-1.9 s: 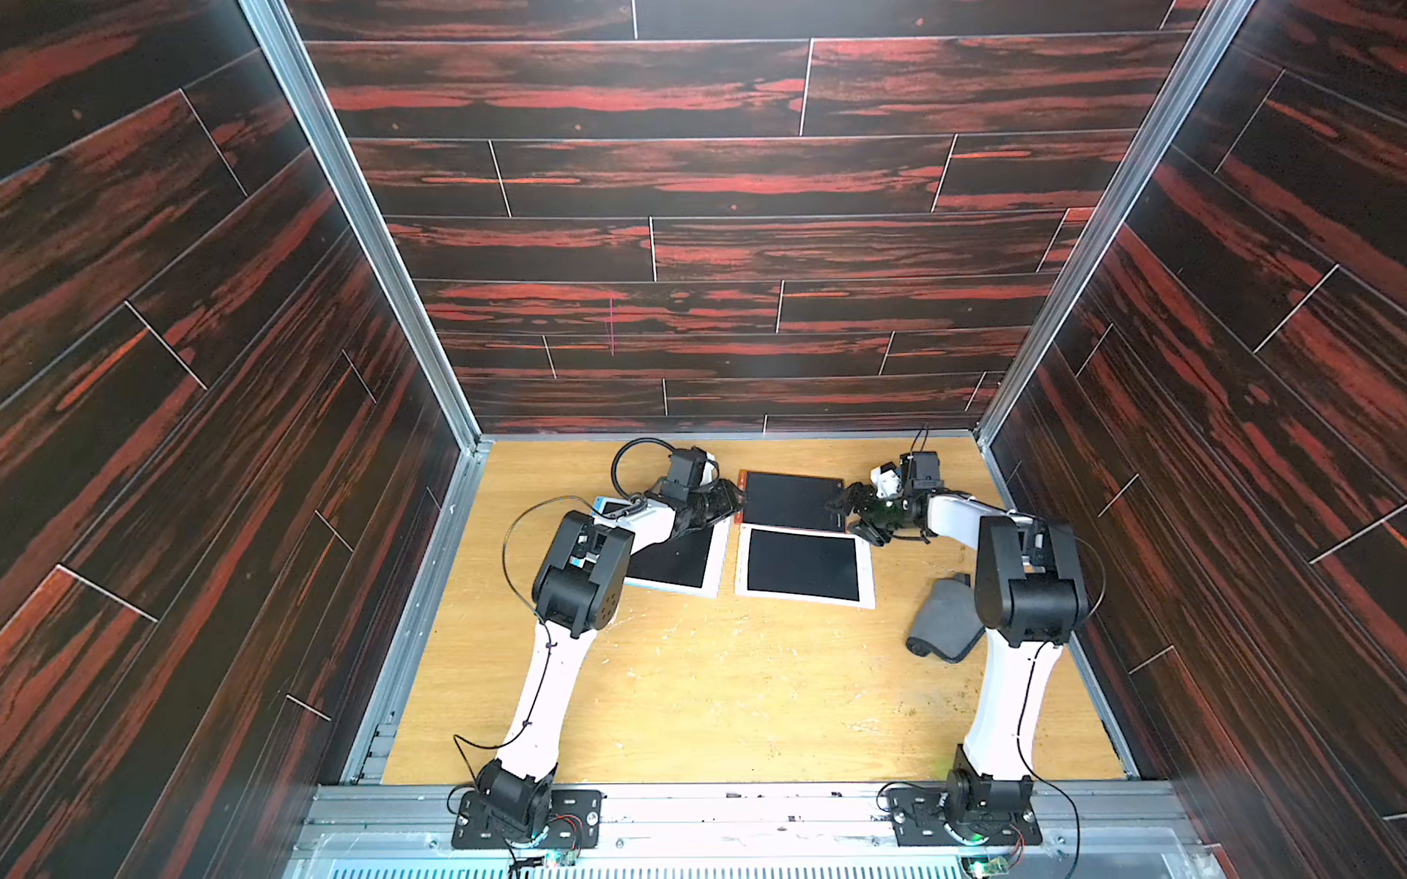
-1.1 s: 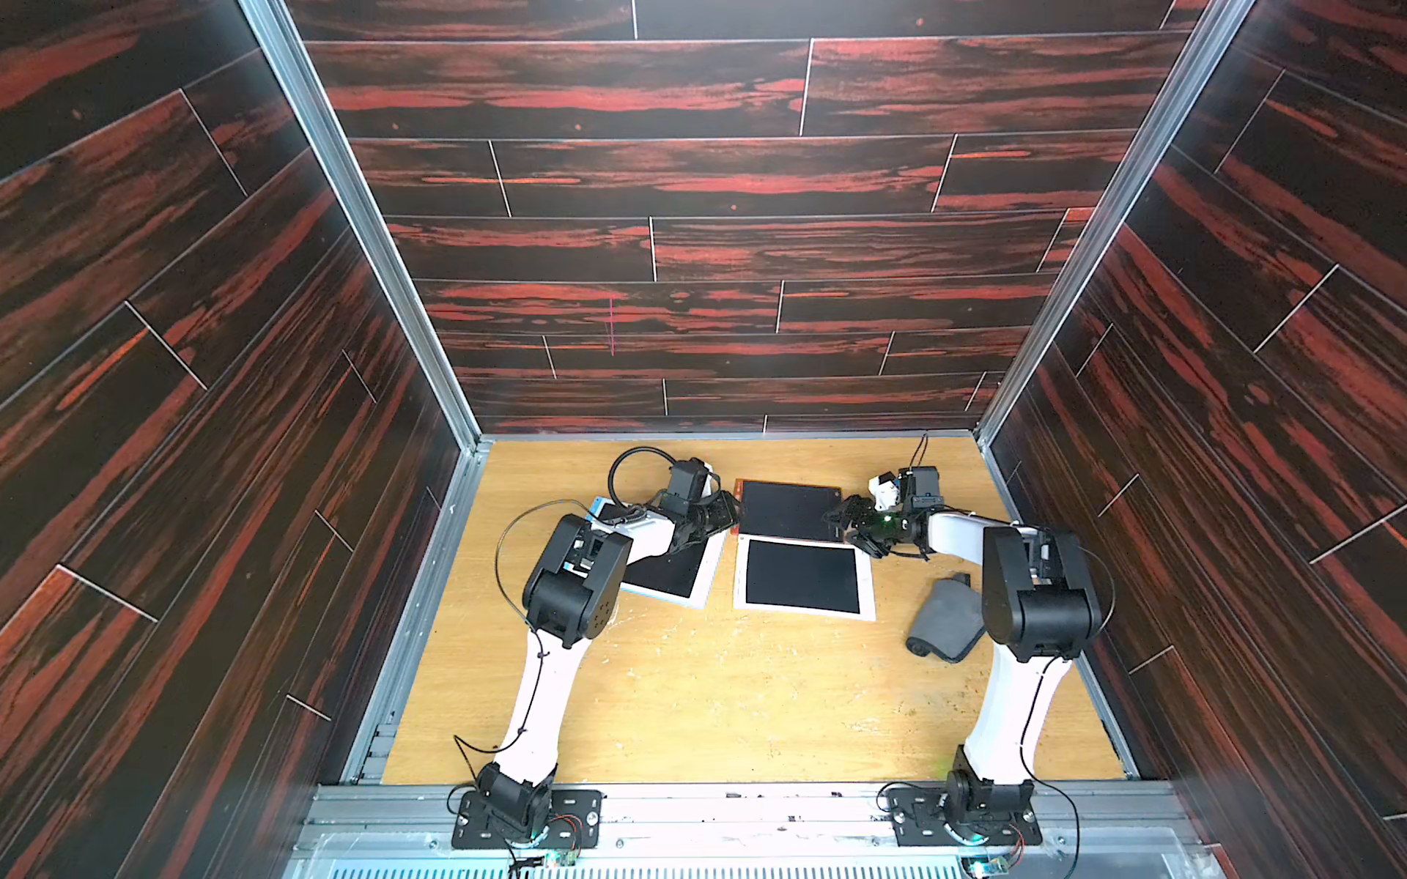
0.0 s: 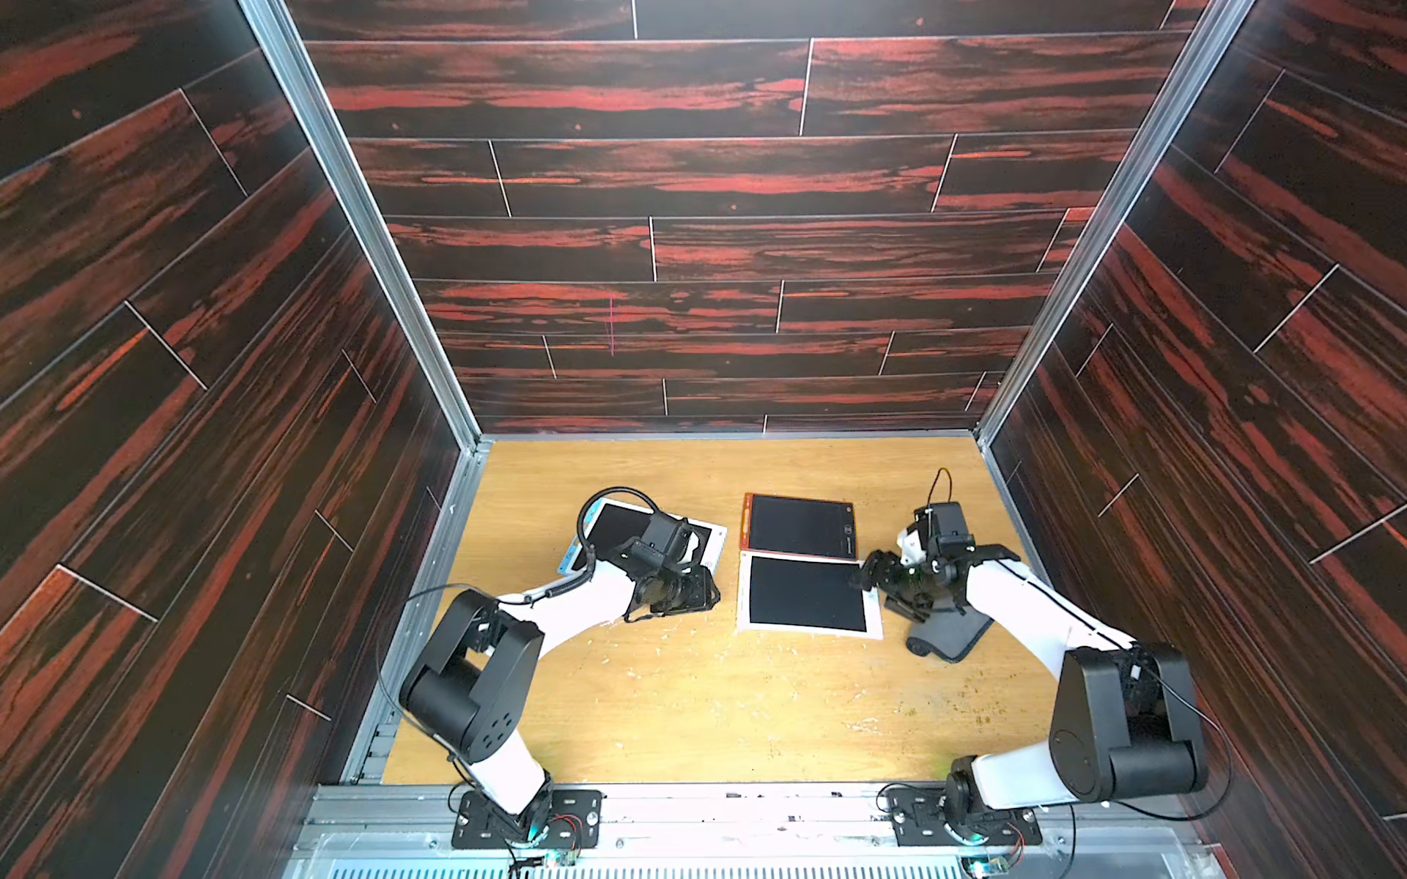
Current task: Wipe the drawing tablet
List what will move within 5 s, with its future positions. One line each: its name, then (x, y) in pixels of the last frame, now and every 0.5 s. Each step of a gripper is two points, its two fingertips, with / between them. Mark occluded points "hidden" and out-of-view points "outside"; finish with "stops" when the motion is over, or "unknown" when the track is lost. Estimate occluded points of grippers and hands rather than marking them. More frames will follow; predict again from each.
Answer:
gray cloth: (950, 617) (949, 617) (948, 617) (947, 617) (931, 613) (916, 591) (915, 536) (806, 593) (729, 587) (825, 584) (889, 601)
robot's left gripper: (699, 599)/(719, 597) (720, 526)/(740, 524) (690, 582)/(709, 578) (683, 608)/(702, 604) (686, 606)/(705, 603) (685, 604)/(704, 601) (679, 605)/(698, 602) (668, 612)/(687, 609) (659, 626)/(678, 623) (669, 622)/(688, 619) (691, 622)/(710, 619)
robot's right gripper: (851, 581)/(883, 602) (835, 589)/(864, 610) (861, 570)/(898, 594) (951, 617)/(985, 655) (922, 617)/(955, 649) (916, 610)/(924, 618) (923, 569)/(926, 572) (777, 590)/(776, 590) (748, 665)/(745, 664) (845, 571)/(849, 573) (930, 610)/(933, 610)

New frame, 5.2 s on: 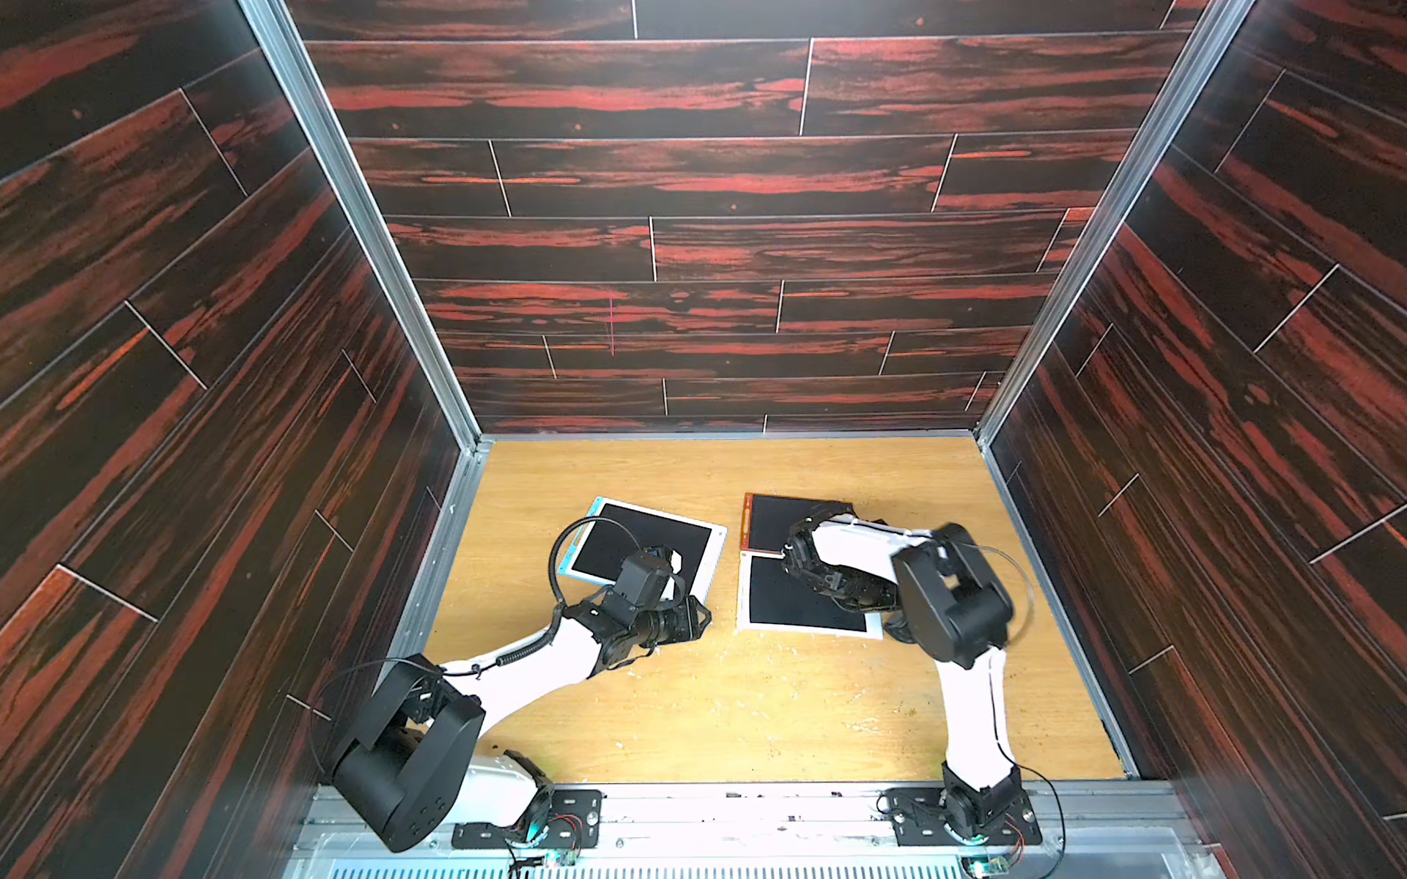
gray cloth: (882, 602) (868, 600) (832, 594) (774, 585) (812, 590) (749, 603) (761, 603) (809, 625) (789, 637) (744, 629) (717, 617)
white-framed drawing tablet: (809, 596) (809, 596) (809, 596) (809, 596) (809, 596) (772, 613) (747, 624) (753, 623) (758, 622) stops
robot's right gripper: (916, 600)/(919, 599) (878, 597)/(882, 597) (843, 592)/(846, 592) (772, 585)/(775, 584) (840, 601)/(843, 601) (699, 603)/(702, 603) (780, 581)/(784, 581) (815, 640)/(819, 640) (811, 644)/(814, 644) (790, 641)/(794, 641) (702, 632)/(705, 633)

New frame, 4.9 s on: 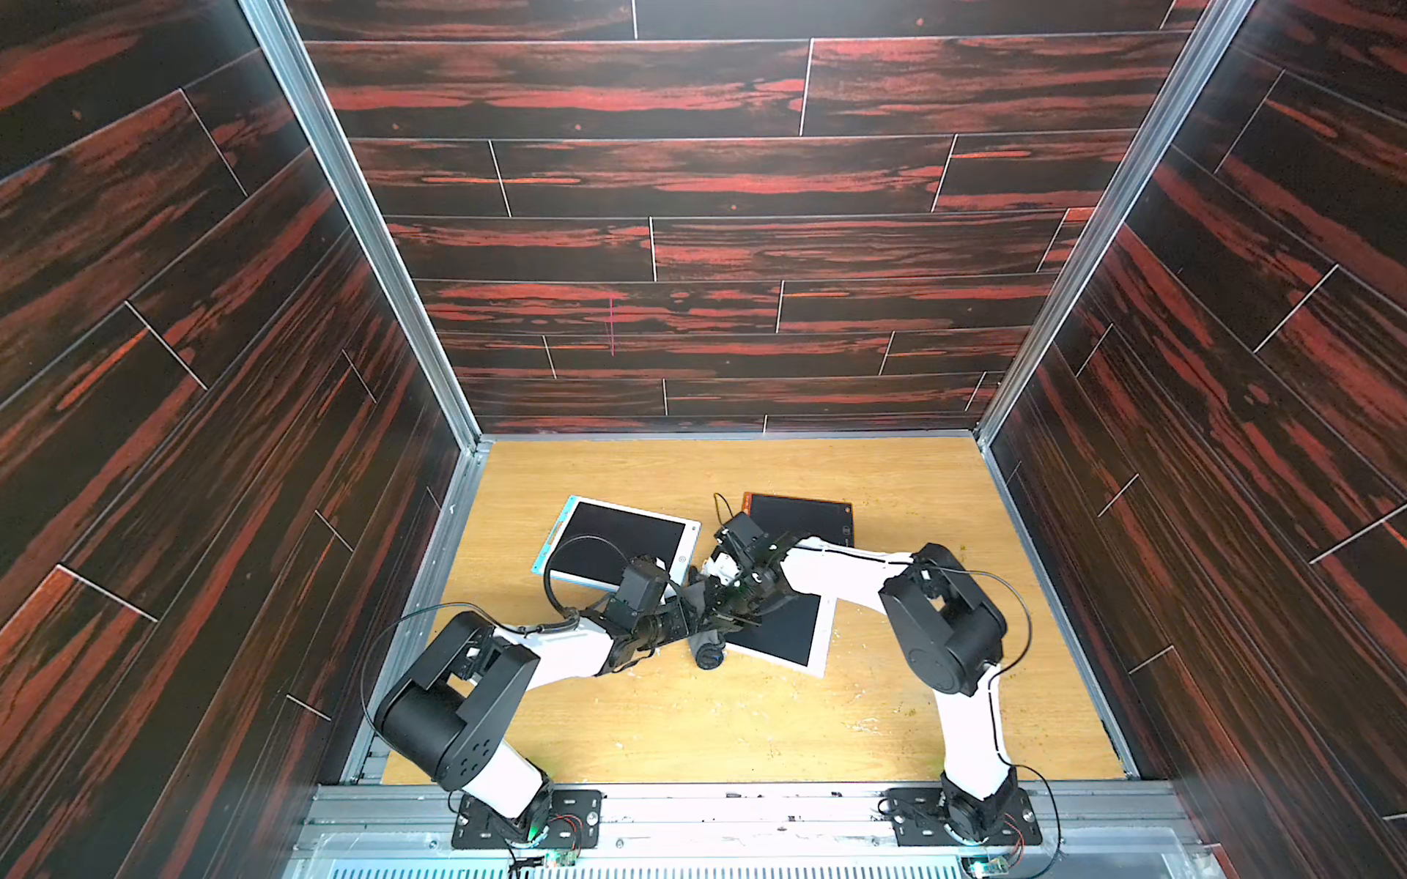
gray cloth: (706, 622) (791, 582) (853, 523) (843, 509) (795, 505) (781, 503) (808, 499) (847, 533) (824, 536) (759, 531) (734, 559)
robot's left gripper: (682, 622)/(700, 616) (693, 620)/(713, 616) (737, 533)/(757, 530) (732, 532)/(749, 526) (740, 525)/(756, 517) (734, 527)/(750, 519) (743, 526)/(759, 519) (733, 529)/(749, 522) stops
robot's right gripper: (698, 629)/(701, 630) (787, 585)/(789, 587) (856, 519)/(859, 521) (853, 514)/(856, 515) (801, 506)/(804, 506) (742, 512)/(743, 514) (795, 504)/(798, 506) (853, 538)/(856, 538) (821, 539)/(825, 539) (752, 537)/(755, 538) (722, 569)/(724, 571)

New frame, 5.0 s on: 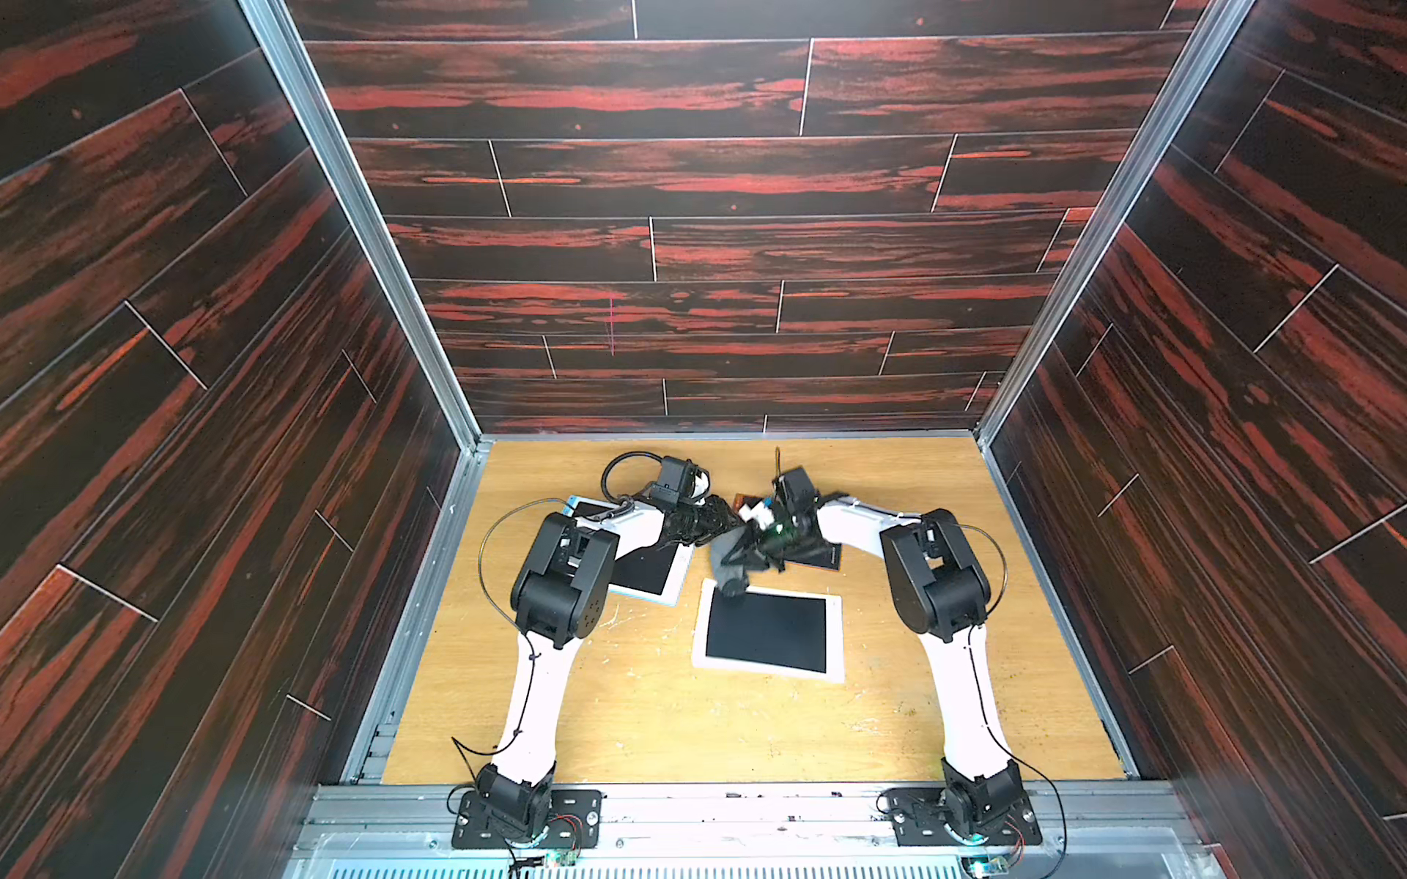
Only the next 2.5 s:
gray cloth: (732, 558) (767, 576) (864, 573) (891, 569) (897, 567) (904, 565)
robot's left gripper: (728, 530)/(743, 522) (726, 534)/(743, 527) (668, 518)/(692, 514) (502, 575)/(557, 546) (502, 584)/(558, 573) (511, 553)/(564, 542)
robot's right gripper: (723, 565)/(725, 566) (740, 610)/(742, 612) (870, 568)/(874, 570) (937, 530)/(989, 561) (883, 539)/(939, 537) (930, 530)/(985, 541)

